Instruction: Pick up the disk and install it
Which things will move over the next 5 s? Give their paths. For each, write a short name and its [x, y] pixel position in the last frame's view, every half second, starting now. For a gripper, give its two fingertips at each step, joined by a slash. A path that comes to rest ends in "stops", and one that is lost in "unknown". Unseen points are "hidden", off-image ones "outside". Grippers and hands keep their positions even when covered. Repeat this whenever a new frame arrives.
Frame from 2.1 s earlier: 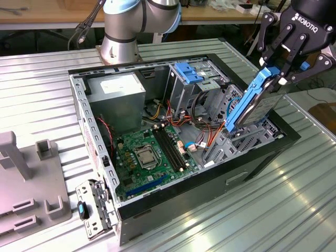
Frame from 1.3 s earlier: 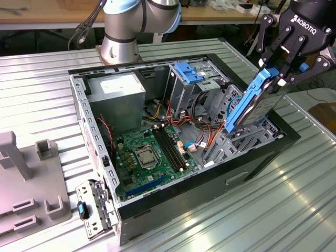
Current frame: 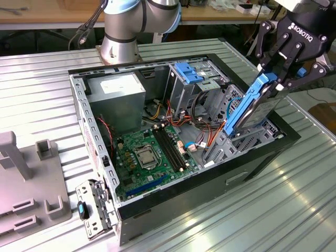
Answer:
hard disk in blue caddy: [262, 103] [262, 104] [262, 106] [261, 107] [261, 108] [261, 108] [260, 109] [260, 110] [259, 111] stops
gripper: [260, 83]/[270, 93] [260, 84]/[269, 94] [259, 86]/[269, 96] [259, 87]/[269, 97] [259, 89]/[268, 99] [258, 90]/[268, 100] [258, 91]/[267, 101] [258, 91]/[267, 101] [258, 92]/[267, 102] stops

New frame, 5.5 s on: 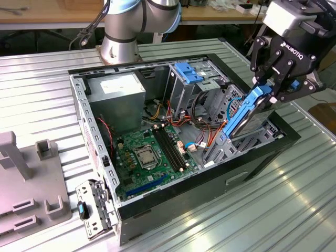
hard disk in blue caddy: [257, 113] [257, 114] [256, 115] [254, 116] [253, 118] [252, 121] [250, 123] [249, 125] [248, 126] stops
gripper: [256, 94]/[265, 104] [255, 96]/[264, 106] [254, 97]/[263, 107] [253, 99]/[262, 109] [253, 100]/[261, 110] [252, 101]/[261, 111] [250, 105]/[259, 114] [248, 109]/[256, 119] [247, 111]/[255, 120] [247, 112]/[255, 121] [246, 113]/[254, 123]

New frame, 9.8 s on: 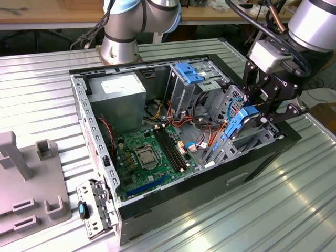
hard disk in blue caddy: [246, 129] [246, 129] [245, 129] [244, 131] [236, 139] [233, 143] stops
gripper: [248, 111]/[258, 123] [251, 110]/[262, 122] [253, 109]/[263, 121] [254, 109]/[264, 120] [257, 105]/[267, 117] [257, 103]/[268, 115] [259, 105]/[267, 114] [262, 111]/[263, 111] [260, 114]/[260, 114] [260, 114]/[260, 114] [264, 113]/[264, 113]

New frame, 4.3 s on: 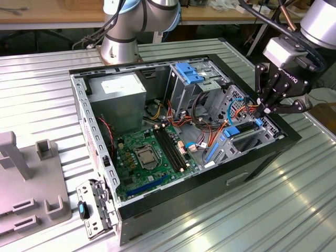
gripper: [260, 114]/[260, 114] [260, 114]/[261, 114] [270, 111]/[270, 111] [271, 106]/[272, 106] [270, 105]/[270, 106] [270, 105]/[270, 106] [270, 105]/[270, 106] [267, 104]/[273, 108] [264, 101]/[278, 110] stops

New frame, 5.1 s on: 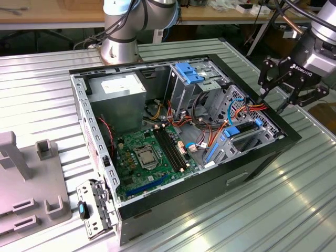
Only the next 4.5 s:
gripper: [263, 100]/[280, 109] [262, 100]/[280, 108] [262, 101]/[279, 108] [261, 103]/[278, 108] [260, 103]/[277, 107] [260, 103]/[276, 106] [259, 103]/[275, 106] stops

